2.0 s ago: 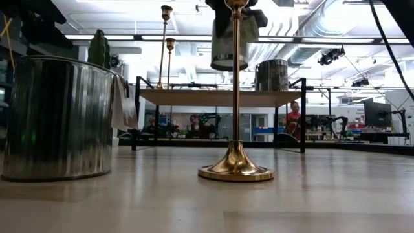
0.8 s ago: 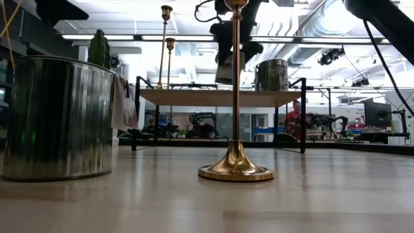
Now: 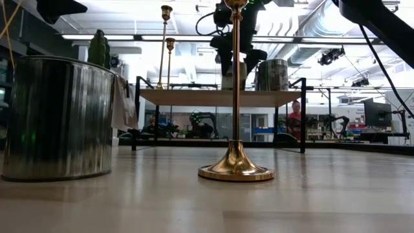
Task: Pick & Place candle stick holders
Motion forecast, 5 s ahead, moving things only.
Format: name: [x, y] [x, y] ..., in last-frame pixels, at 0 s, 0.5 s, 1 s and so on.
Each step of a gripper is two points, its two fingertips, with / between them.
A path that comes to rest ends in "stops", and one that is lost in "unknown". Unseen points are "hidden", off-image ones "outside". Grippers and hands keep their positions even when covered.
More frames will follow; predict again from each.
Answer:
small tin can with yellow-green label: [234, 76] [236, 76] [239, 78] [242, 79] stops
robot's left gripper: [85, 7]/outside [84, 8]/outside [84, 10]/outside [83, 10]/outside [83, 10]/outside [83, 11]/outside [83, 11]/outside [82, 10]/outside [81, 11]/outside [80, 11]/outside [76, 9]/outside
robot's right gripper: [225, 75]/[243, 79] [228, 77]/[245, 80] [233, 79]/[247, 81] [234, 79]/[247, 82] [236, 82]/[248, 85] [238, 83]/[249, 84] [239, 83]/[252, 85] [238, 81]/[251, 83] [233, 71]/[247, 74] [242, 29]/[256, 39] [245, 9]/[258, 24]

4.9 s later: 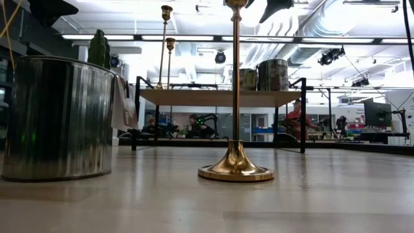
gold candlestick holder: [236, 89] [236, 89] [236, 89] [236, 89] [236, 89] [236, 89] [236, 89] [236, 89] [237, 88] [240, 85] [241, 70]
robot's right gripper: [245, 9]/[259, 23] outside/[267, 10] outside outside outside/[290, 3] [282, 5]/[285, 55] [219, 23]/[237, 64] [209, 14]/[225, 50] [213, 21]/[223, 45] [216, 29]/[220, 38] [213, 21]/[215, 25]

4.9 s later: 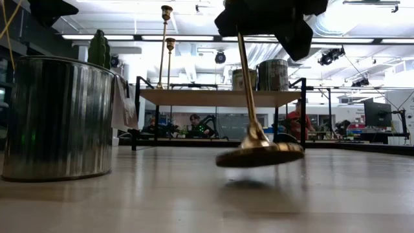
gold candlestick holder: [250, 83] [204, 18] [195, 3] [205, 16] [198, 32] [193, 48] [192, 55] [192, 63] stops
robot's right gripper: [216, 28]/[217, 31] outside outside outside [204, 16]/[204, 17] [192, 32]/[193, 33] [189, 47]/[190, 47] [187, 52]/[188, 53] [185, 56]/[186, 57] [184, 57]/[185, 57] [183, 60]/[187, 61]

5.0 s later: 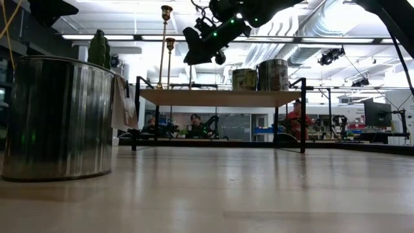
robot's left gripper: [76, 9]/outside [76, 9]/outside [76, 9]/outside [76, 9]/outside [76, 9]/outside [76, 9]/outside [81, 10]/outside [72, 4]/outside [76, 45]/[46, 18] [74, 80]/[31, 53] [52, 110]/outside
robot's right gripper: [183, 60]/[187, 61] [183, 64]/[192, 68] [189, 64]/[200, 70] [193, 48]/[204, 59] [181, 9]/[188, 29] outside/[188, 19] outside/[188, 17] [190, 7]/[203, 29] [222, 15]/[234, 30] outside/[250, 5] outside/[251, 6]

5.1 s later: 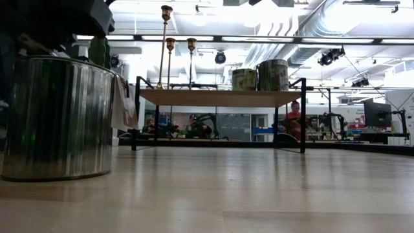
ribbed metal can with orange label: [59, 118] [105, 120] [160, 123] [202, 125] [226, 126] stops
robot's left gripper: [53, 117]/[1, 99] [97, 103]/[64, 81] [147, 110]/[135, 93] [181, 113]/[183, 98] [151, 84]/[147, 73] [120, 35]/[118, 21] [90, 34]/[84, 11] [78, 27]/[69, 1] [94, 39]/[81, 9] [96, 59]/[82, 27] [92, 61]/[67, 37]
robot's right gripper: outside/[251, 6] outside/[251, 5] outside/[252, 6] outside/[252, 6] outside/[253, 6] outside/[252, 6] outside/[221, 31] [219, 53]/[220, 76] [223, 70]/[220, 90] [221, 72]/[219, 91] [226, 92]/[221, 108]

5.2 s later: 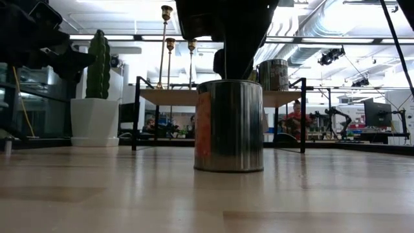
robot's right gripper: [232, 88]/[227, 108] [237, 85]/[234, 108] [229, 57]/[231, 86] [236, 44]/[232, 70] [227, 67]/[223, 84] [228, 73]/[224, 90] [222, 72]/[228, 95] [222, 81]/[228, 95] [221, 88]/[226, 101] [223, 113]/[227, 122] [217, 112]/[221, 122]

